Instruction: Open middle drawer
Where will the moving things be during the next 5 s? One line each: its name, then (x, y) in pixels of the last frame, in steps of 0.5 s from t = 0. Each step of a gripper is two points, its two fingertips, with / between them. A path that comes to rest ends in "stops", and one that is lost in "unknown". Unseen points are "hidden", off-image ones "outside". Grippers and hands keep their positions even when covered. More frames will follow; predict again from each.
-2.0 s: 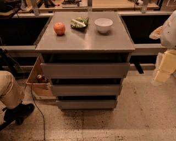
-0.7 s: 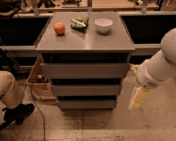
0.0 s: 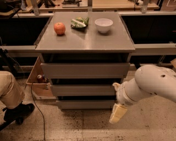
robot gripper: (113, 85)/(112, 122) (112, 86)/(109, 123) (108, 87)/(105, 122) (103, 89)/(99, 120) (102, 92)/(98, 121) (103, 92)/(98, 120) (106, 90)/(100, 116) (107, 86)/(100, 111) (108, 82)/(100, 105) (106, 80)/(99, 102) (105, 80)/(98, 101)

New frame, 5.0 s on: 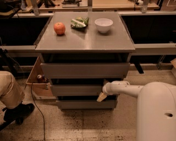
gray middle drawer: (86, 87) (86, 87) (86, 88) (86, 89) (86, 90) (86, 91) (86, 92) (86, 95) (86, 98) stops
robot gripper: (105, 80)/(98, 101) (103, 82)/(98, 96) (103, 84)/(99, 93) (103, 85)/(98, 101) (102, 86)/(98, 110) (101, 89)/(97, 106) (99, 91)/(97, 103) (98, 97)/(97, 109) (97, 103)/(97, 114) (97, 102)/(97, 111) (98, 103)/(97, 112)

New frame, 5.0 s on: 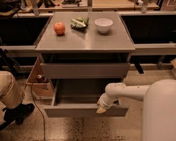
robot gripper: (98, 103)/(97, 112) (99, 100)/(100, 113) (101, 96)/(103, 114) (103, 95)/(104, 112) (105, 99)/(105, 102) (105, 97)/(105, 99) (104, 96)/(104, 98) (103, 98)/(103, 100) (101, 101)/(101, 103) (100, 104)/(100, 106) (99, 108)/(99, 110)

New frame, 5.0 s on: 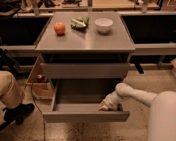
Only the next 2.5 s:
gray middle drawer: (86, 101) (86, 104) (86, 105) (86, 107) stops
robot gripper: (99, 108)/(99, 110) (98, 112)/(99, 114) (98, 115)/(99, 117) (99, 118)/(100, 120) (101, 114)/(102, 116) (106, 107)/(107, 109)

